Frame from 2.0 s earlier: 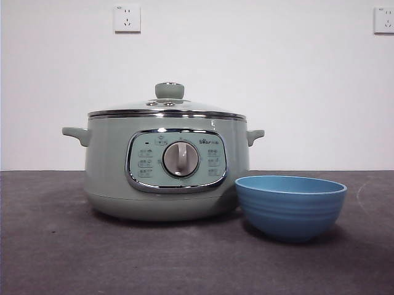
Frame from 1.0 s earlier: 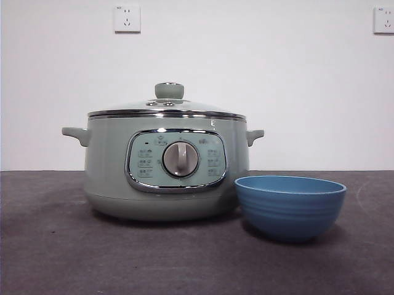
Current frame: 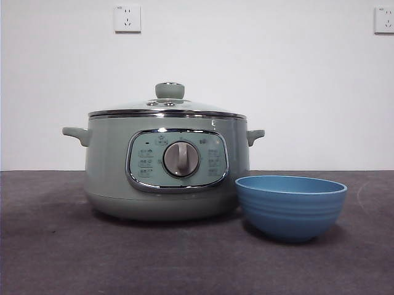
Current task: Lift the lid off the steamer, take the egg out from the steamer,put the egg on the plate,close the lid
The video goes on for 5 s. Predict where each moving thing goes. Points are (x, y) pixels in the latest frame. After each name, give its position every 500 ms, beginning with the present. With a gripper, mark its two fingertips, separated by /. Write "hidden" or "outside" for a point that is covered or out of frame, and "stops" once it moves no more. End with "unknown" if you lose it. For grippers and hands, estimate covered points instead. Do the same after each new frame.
glass lid with green knob: (167, 103) (167, 103) (167, 103) (167, 103) (167, 103) (167, 103) (167, 103) (166, 97) (165, 87) hidden hidden
left gripper: outside outside outside (124, 4)/(161, 0) (150, 41)/(187, 30) (159, 90)/(195, 86) (169, 95)/(186, 95) (167, 87)/(185, 86) (165, 76)/(183, 73) outside outside
right gripper: outside (363, 0)/(374, 3) (369, 0)/(378, 13) (368, 0)/(377, 13) (368, 0)/(376, 12) (368, 0)/(376, 12) (367, 0)/(375, 12) (366, 0)/(374, 11) (329, 0)/(347, 14) (239, 12)/(278, 32) (150, 84)/(198, 103)

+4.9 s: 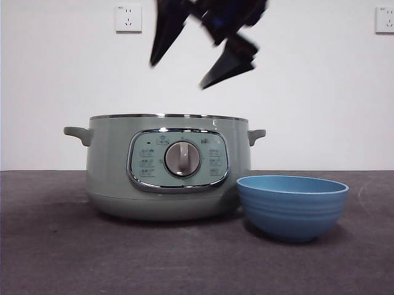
glass lid with green knob: hidden hidden hidden hidden hidden hidden hidden hidden hidden (154, 58) (168, 87)
brown egg: hidden hidden hidden (249, 6) (302, 88) (290, 182) (294, 203) hidden hidden hidden hidden
left gripper: outside outside outside outside outside outside outside outside outside (152, 41)/(176, 38) (169, 75)/(188, 72)
right gripper: (152, 65)/(201, 87) (141, 155)/(185, 161) (153, 167)/(179, 170) outside (272, 95)/(313, 92) (262, 189)/(298, 186) (265, 194)/(300, 195) (261, 136)/(300, 146) (273, 50)/(314, 73) outside outside

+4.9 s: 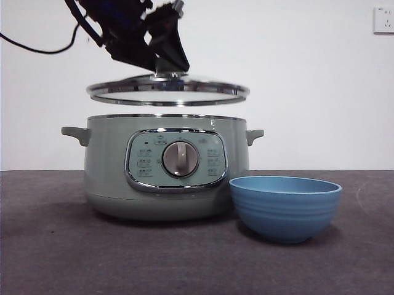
glass lid with green knob: (168, 85) (165, 101) stops
left gripper: (169, 73)/(188, 69) (167, 92)/(186, 92) (169, 95)/(188, 95) (168, 95)/(187, 95) (158, 83)/(190, 80) (125, 22)/(160, 18) outside outside outside outside outside

